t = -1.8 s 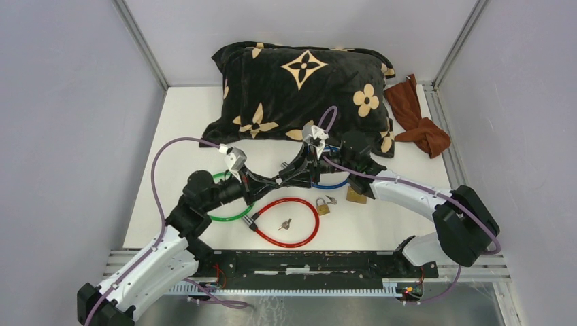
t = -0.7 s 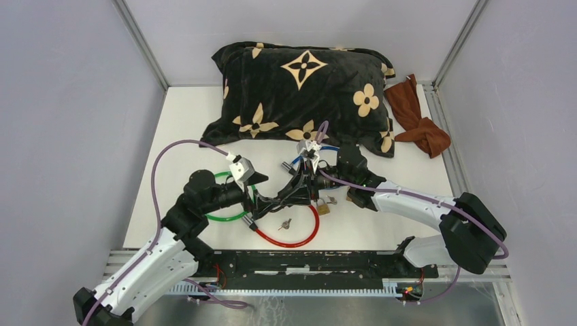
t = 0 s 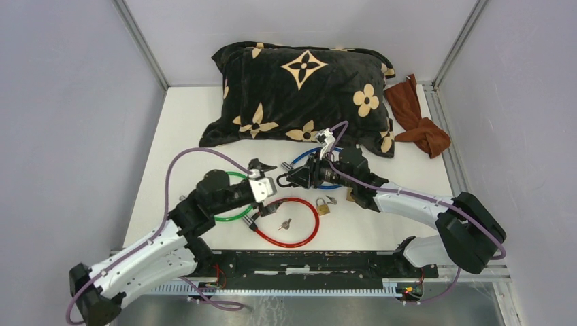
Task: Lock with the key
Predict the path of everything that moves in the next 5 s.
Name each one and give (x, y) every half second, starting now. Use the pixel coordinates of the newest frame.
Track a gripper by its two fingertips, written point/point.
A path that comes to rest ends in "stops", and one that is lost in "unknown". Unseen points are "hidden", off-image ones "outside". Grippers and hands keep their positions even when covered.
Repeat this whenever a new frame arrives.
black padlock: (289, 179) (289, 180) (289, 181) (289, 181) (287, 184) (284, 189) (283, 191) (281, 191) stops
black-headed key: hidden hidden hidden hidden (298, 183) (297, 187) (297, 190) (303, 185) (319, 189) (338, 213) (343, 219)
robot's left gripper: (277, 168)/(287, 197) (288, 165)/(296, 194) (293, 171)/(298, 192) (294, 173)/(298, 190) (292, 174)/(296, 191) (285, 185)/(288, 202) (285, 185)/(288, 202) (285, 183)/(289, 200) (279, 186)/(283, 202) stops
robot's right gripper: (287, 177)/(292, 174) (285, 180)/(289, 178) (283, 182)/(287, 179) (282, 182)/(286, 179) (281, 183)/(286, 177) (296, 184)/(302, 175) (296, 191)/(297, 188) (299, 188)/(299, 188) (322, 183)/(322, 183) (337, 212)/(341, 210) (302, 200)/(313, 186)

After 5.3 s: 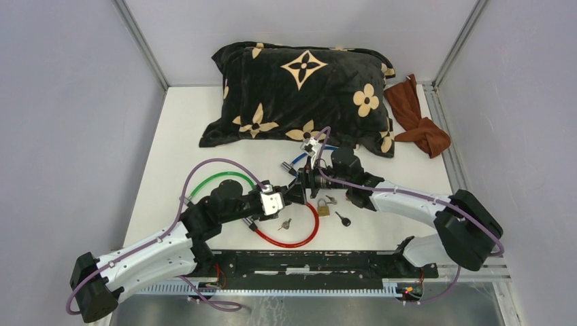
robot's left gripper: (280, 188)/(285, 205) (281, 189)/(285, 205) (275, 177)/(286, 204) (266, 172)/(277, 191) (278, 186)/(280, 193) (278, 184)/(281, 194) (280, 192)/(280, 192) (279, 198)/(279, 198) (279, 200)/(279, 200) (272, 187)/(277, 204) (270, 183)/(274, 197)
robot's right gripper: (281, 197)/(289, 186) (273, 200)/(276, 196) (277, 194)/(280, 190) (286, 183)/(286, 178) (286, 183)/(286, 176) (286, 183)/(286, 177) (286, 184)/(286, 177) (291, 205)/(288, 183) (287, 197)/(286, 190) (290, 195)/(289, 188) (294, 193)/(292, 184)

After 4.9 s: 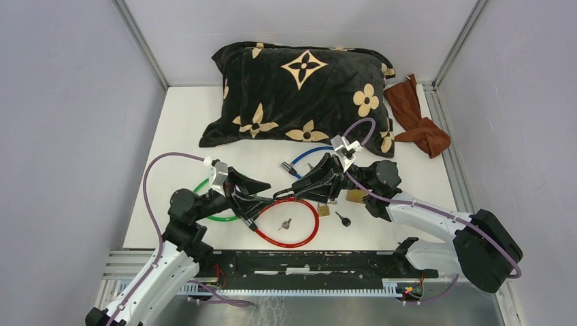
black padlock: (286, 193) (283, 193) (283, 190) (283, 185) (283, 182) (284, 176) (286, 176) (286, 174) (287, 173) (286, 174) (283, 170)
robot's left gripper: (270, 184)/(274, 198) (274, 185)/(276, 200) (277, 194)/(277, 195) (276, 187)/(277, 188) (279, 184)/(279, 185) (278, 172)/(278, 173) (281, 175)/(282, 176) (283, 173)/(283, 174) (286, 172)/(286, 172) (289, 177)/(290, 178) (284, 165)/(284, 166)
robot's right gripper: (294, 193)/(292, 185) (290, 193)/(288, 184) (287, 191)/(286, 182) (285, 186)/(284, 178) (283, 183)/(282, 174) (282, 178)/(282, 170) (285, 181)/(284, 174) (284, 178)/(284, 172) (283, 173)/(283, 166) (283, 177)/(283, 170) (274, 167)/(272, 160)

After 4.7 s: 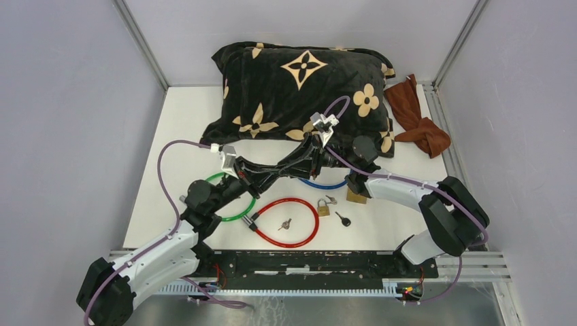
black padlock: (284, 170) (283, 169) (282, 168) (281, 167) (281, 167) (283, 175) (285, 200) (287, 202) (289, 205) (289, 209) (290, 211)
robot's left gripper: (286, 171)/(287, 171) (285, 161)/(286, 162) (290, 167)/(291, 168) (292, 168)/(293, 169) (293, 167)/(294, 168) (293, 172)/(293, 173) (290, 201)/(290, 201) (291, 203)/(291, 203) (286, 210)/(286, 210) (282, 209)/(283, 210) (281, 214)/(281, 214)
robot's right gripper: (278, 171)/(277, 164) (273, 165)/(271, 157) (276, 173)/(273, 164) (276, 175)/(272, 166) (276, 174)/(272, 165) (278, 178)/(275, 170) (280, 204)/(279, 198) (282, 206)/(281, 200) (286, 212)/(285, 193) (291, 212)/(290, 189) (290, 221)/(289, 204)

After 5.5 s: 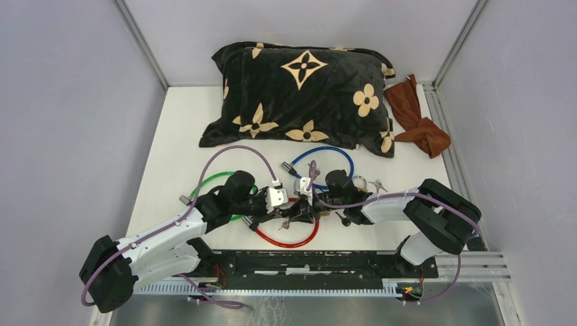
black padlock: (290, 212) (292, 203) (294, 202) (295, 201) (293, 205) (292, 210) stops
robot's left gripper: (282, 212)/(282, 215) (282, 190)/(285, 203) (288, 199)/(289, 200) (291, 197)/(291, 198) (289, 198)/(290, 199) (284, 207)/(284, 208) (282, 211)/(281, 212) (283, 212)/(283, 214) (282, 211)/(282, 213) stops
robot's right gripper: (289, 218)/(289, 209) (294, 210)/(295, 202) (294, 207)/(294, 198) (295, 209)/(294, 200) (291, 210)/(291, 202) (285, 214)/(285, 202) (284, 210)/(284, 199) (283, 213)/(283, 207) stops

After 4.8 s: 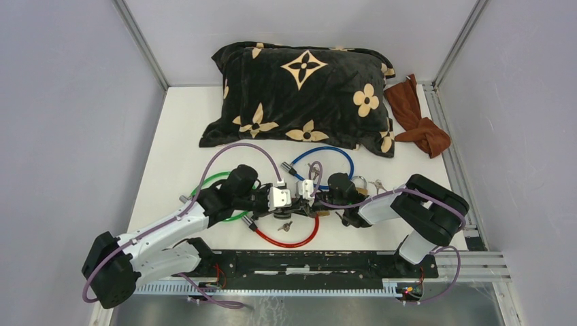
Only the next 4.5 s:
black padlock: (289, 211) (291, 211) (292, 211) (299, 214) (303, 215) (307, 214) (311, 212) stops
robot's left gripper: (281, 206)/(282, 210) (282, 206)/(282, 206) (285, 207)/(285, 207) (298, 212)/(298, 212) (303, 214)/(303, 214) (308, 211)/(308, 211) (314, 211)/(314, 211) (315, 211)/(315, 211) (314, 210)/(314, 210) (310, 209)/(310, 209)
robot's right gripper: (284, 209)/(284, 207) (285, 208)/(285, 207) (288, 208)/(288, 206) (300, 213)/(300, 211) (306, 214)/(306, 213) (309, 211)/(309, 210) (315, 211)/(316, 209) (316, 210)/(317, 209) (313, 206)/(313, 205) (312, 209)/(312, 208)

